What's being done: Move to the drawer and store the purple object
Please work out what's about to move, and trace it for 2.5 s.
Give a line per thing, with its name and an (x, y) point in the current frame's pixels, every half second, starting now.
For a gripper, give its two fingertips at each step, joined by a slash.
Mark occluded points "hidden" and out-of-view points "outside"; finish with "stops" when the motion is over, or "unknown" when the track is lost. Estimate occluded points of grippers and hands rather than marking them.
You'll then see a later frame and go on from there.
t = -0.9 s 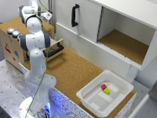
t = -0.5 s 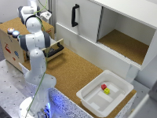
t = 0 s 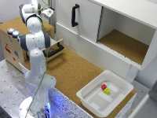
small dark purple object: hidden (45, 31) (46, 37) (46, 43) (46, 45) (46, 45)
gripper: (40, 24)/(38, 26) (45, 26)/(43, 27) (48, 33)/(45, 34) (48, 40)/(46, 41) (48, 41)/(45, 42) (49, 40)/(43, 44)

